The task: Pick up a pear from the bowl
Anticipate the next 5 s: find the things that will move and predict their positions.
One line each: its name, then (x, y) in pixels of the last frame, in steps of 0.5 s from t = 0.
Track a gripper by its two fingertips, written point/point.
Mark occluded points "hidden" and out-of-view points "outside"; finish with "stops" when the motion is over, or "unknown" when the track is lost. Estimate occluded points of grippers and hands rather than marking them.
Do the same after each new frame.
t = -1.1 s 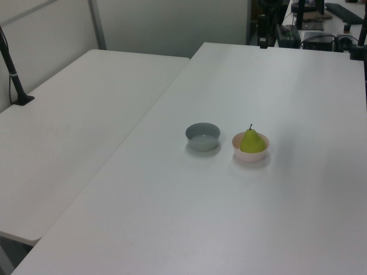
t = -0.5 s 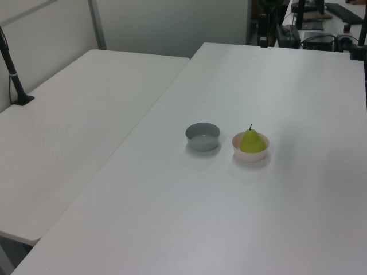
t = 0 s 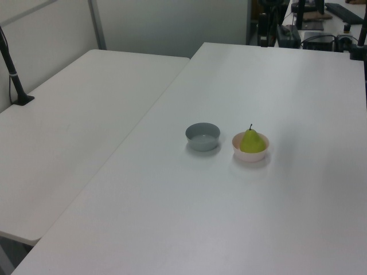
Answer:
green pear: (252, 144) (252, 144) (252, 144) (252, 144) (252, 144) (252, 144) (252, 144) (252, 144) (252, 144) (251, 143) (253, 123)
gripper: (273, 36)/(265, 47) (272, 36)/(264, 47) (264, 48)/(260, 61) (267, 68)/(266, 82) (266, 97)/(268, 112) (261, 116)/(264, 131) (255, 129)/(257, 145) (254, 136)/(257, 151) (252, 137)/(255, 152) (252, 138)/(255, 151) (253, 120)/(255, 133)

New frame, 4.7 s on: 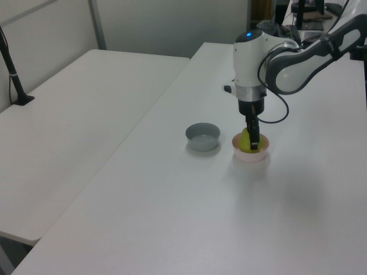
green pear: (251, 142) (254, 111) (257, 82) (260, 68) (256, 83) (256, 93) (259, 97) stops
gripper: (251, 136)/(254, 148) (255, 107)/(257, 119) (260, 78)/(261, 89) (263, 64)/(262, 74) (258, 80)/(257, 89) (260, 90)/(258, 100) (262, 94)/(261, 103) (263, 91)/(261, 103) (263, 69)/(261, 82) (266, 58)/(263, 71) (275, 48)/(269, 61)

